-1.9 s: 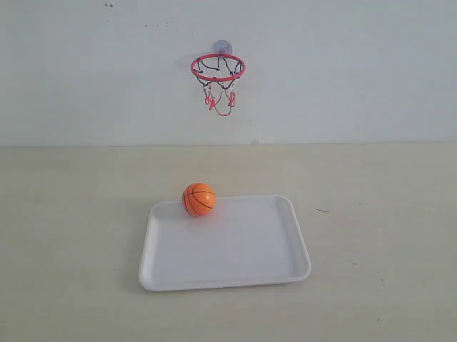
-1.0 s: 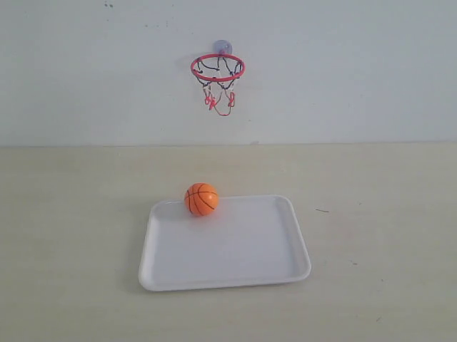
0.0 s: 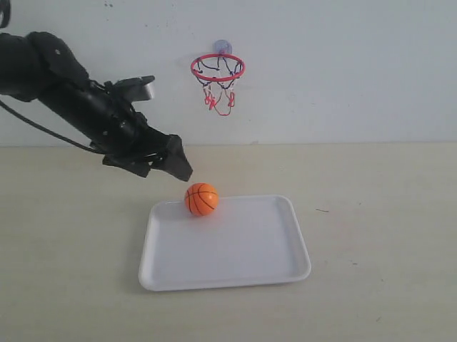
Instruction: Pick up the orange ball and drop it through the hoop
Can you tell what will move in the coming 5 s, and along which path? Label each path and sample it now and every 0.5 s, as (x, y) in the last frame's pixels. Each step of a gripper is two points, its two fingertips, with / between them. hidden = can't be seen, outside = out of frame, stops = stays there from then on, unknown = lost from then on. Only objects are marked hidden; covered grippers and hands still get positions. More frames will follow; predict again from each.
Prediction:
small orange basketball: (201, 199) (201, 199) (201, 199) (199, 199) (203, 185) (184, 138) (172, 39) (208, 31) (213, 26) (210, 50) (231, 122)
robot's left gripper: (151, 174)/(190, 178) (187, 180)/(223, 193) (186, 191)/(221, 205) (188, 201)/(218, 213) (194, 192)/(217, 201) (174, 149)/(196, 156) (166, 48)/(186, 50) (202, 45)/(222, 43) (207, 39)/(228, 36) (200, 38)/(223, 35) (195, 37)/(222, 32)

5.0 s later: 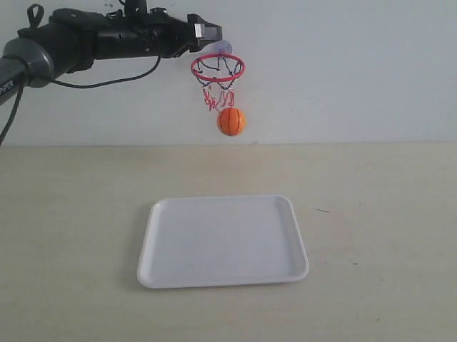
small orange basketball: (231, 122) (241, 174) (241, 154) (235, 145) (226, 150) (228, 150) stops
robot's left gripper: (195, 37)/(222, 32) (176, 71)/(178, 70) (168, 98)/(169, 97) (171, 186)/(172, 184) (150, 318)/(151, 316) (148, 331)/(149, 329) (111, 219)/(112, 219) (2, 276)/(3, 283) outside outside outside

